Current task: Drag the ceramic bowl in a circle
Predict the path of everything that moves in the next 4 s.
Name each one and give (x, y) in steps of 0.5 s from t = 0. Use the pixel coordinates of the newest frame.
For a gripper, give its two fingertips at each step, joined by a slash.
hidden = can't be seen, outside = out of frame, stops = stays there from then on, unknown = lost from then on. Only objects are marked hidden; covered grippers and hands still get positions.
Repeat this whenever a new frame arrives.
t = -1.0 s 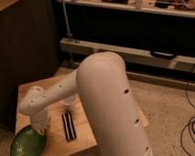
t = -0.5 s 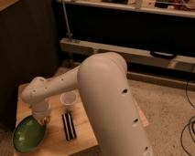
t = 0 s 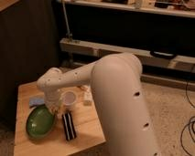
green ceramic bowl: (41, 122) (53, 121) (48, 132) (42, 138) (36, 133) (38, 122) (50, 116) (57, 119) (51, 134)
black and white striped cloth: (69, 126) (72, 127) (73, 128) (73, 128) (73, 128) (73, 128) (73, 128) (74, 129) (75, 128)
clear plastic cup: (69, 101) (75, 98) (75, 98) (75, 98) (75, 98) (75, 98) (78, 96) (80, 96) (80, 97)
robot's right gripper: (54, 112)/(55, 112) (67, 114)/(68, 114) (66, 124)/(67, 123) (57, 129)/(58, 129) (46, 123)/(47, 123) (49, 112)/(50, 111) (64, 107)/(65, 106) (72, 111)/(74, 111) (66, 123)/(67, 122)

